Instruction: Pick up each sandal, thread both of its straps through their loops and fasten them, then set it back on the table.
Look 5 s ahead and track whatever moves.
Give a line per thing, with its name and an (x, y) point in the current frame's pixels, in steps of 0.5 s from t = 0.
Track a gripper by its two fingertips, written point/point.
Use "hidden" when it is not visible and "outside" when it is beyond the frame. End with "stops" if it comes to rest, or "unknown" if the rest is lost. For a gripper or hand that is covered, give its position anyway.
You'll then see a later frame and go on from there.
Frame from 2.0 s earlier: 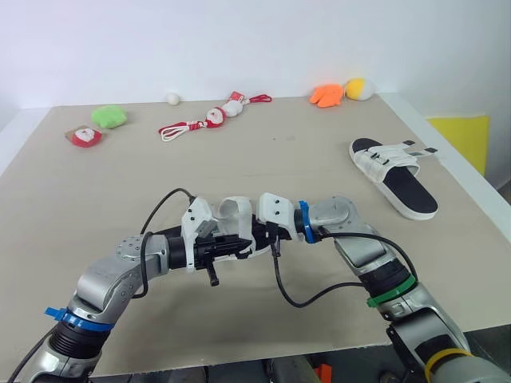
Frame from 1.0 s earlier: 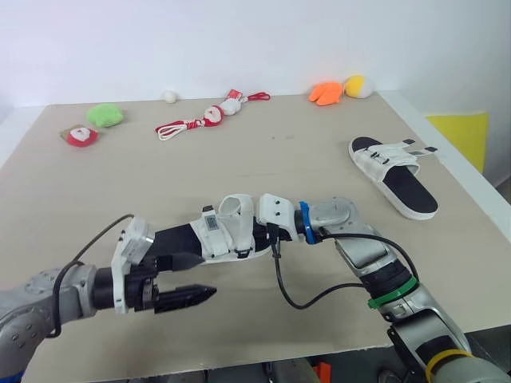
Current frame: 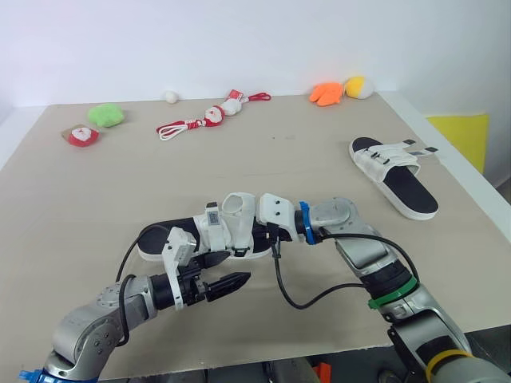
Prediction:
left gripper: (232, 253)/(252, 274) (242, 253)/(260, 271) (248, 260)/(252, 264) (244, 264)/(252, 272) (244, 253)/(256, 263) (248, 255)/(251, 258) (246, 255)/(251, 259) (245, 262)/(247, 265) (241, 286)/(242, 289) (240, 303)/(241, 308) (221, 288)/(226, 308)

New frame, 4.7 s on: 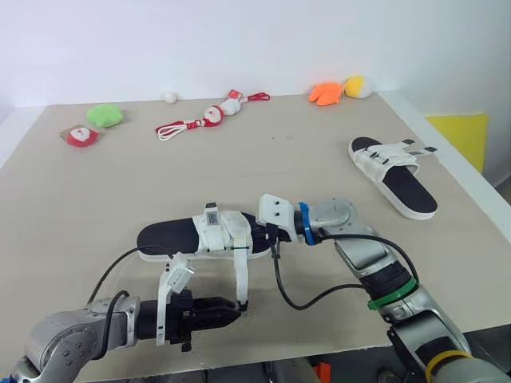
white sandal with black insole: (205, 237) (204, 242) (203, 249) (203, 252) (202, 250) (201, 244) (200, 242) stops
left gripper: (240, 307)/(241, 314) (209, 276)/(215, 304) (210, 263)/(211, 299) (227, 265)/(219, 297) (213, 257)/(208, 289) (197, 244)/(195, 275) (212, 246)/(205, 278) (237, 265)/(224, 295) (255, 275)/(239, 303) (255, 294)/(249, 303) (249, 247)/(248, 250)

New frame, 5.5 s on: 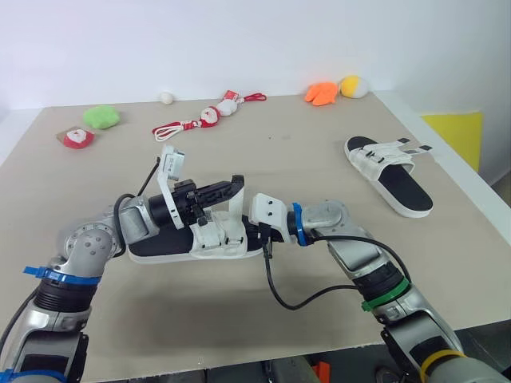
white sandal with black insole: (199, 239) (199, 239) (199, 239) (199, 239) (198, 240) (198, 239) (200, 238) (202, 236) (181, 214) (154, 187) (112, 169)
left gripper: (242, 182)/(244, 185) (233, 186)/(235, 189) (224, 191)/(226, 194) (213, 185)/(215, 188) (200, 174)/(202, 176) (195, 174)/(196, 179) (203, 192)/(200, 202) (210, 210)/(204, 226) (188, 191)/(185, 210) (158, 163)/(160, 184) (109, 142)/(117, 165)
right gripper: (227, 231)/(228, 240) (227, 232)/(228, 241) (227, 232)/(228, 241) (228, 232)/(228, 241) (228, 232)/(228, 241) (229, 231)/(230, 241) (233, 227)/(234, 243) (236, 223)/(237, 244) (245, 203)/(245, 228) (255, 180)/(254, 208) (261, 162)/(258, 193)

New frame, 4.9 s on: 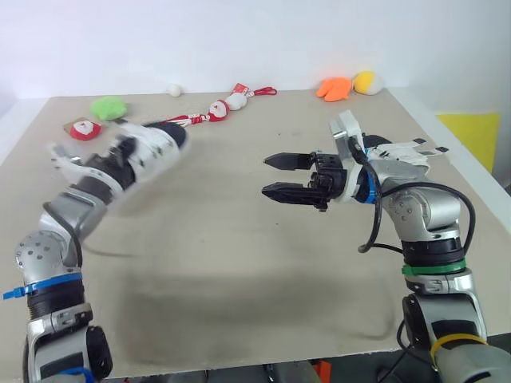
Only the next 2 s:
white sandal with black insole: (133, 166) (88, 181) (84, 190) stops
left gripper: (134, 140)/(141, 164) (82, 153)/(90, 175) (77, 161)/(89, 185) (90, 177)/(114, 200) (119, 199)/(149, 220)
right gripper: (263, 161)/(261, 191) (256, 163)/(253, 193) (253, 163)/(250, 193) (276, 173)/(272, 201) (312, 186)/(307, 211)

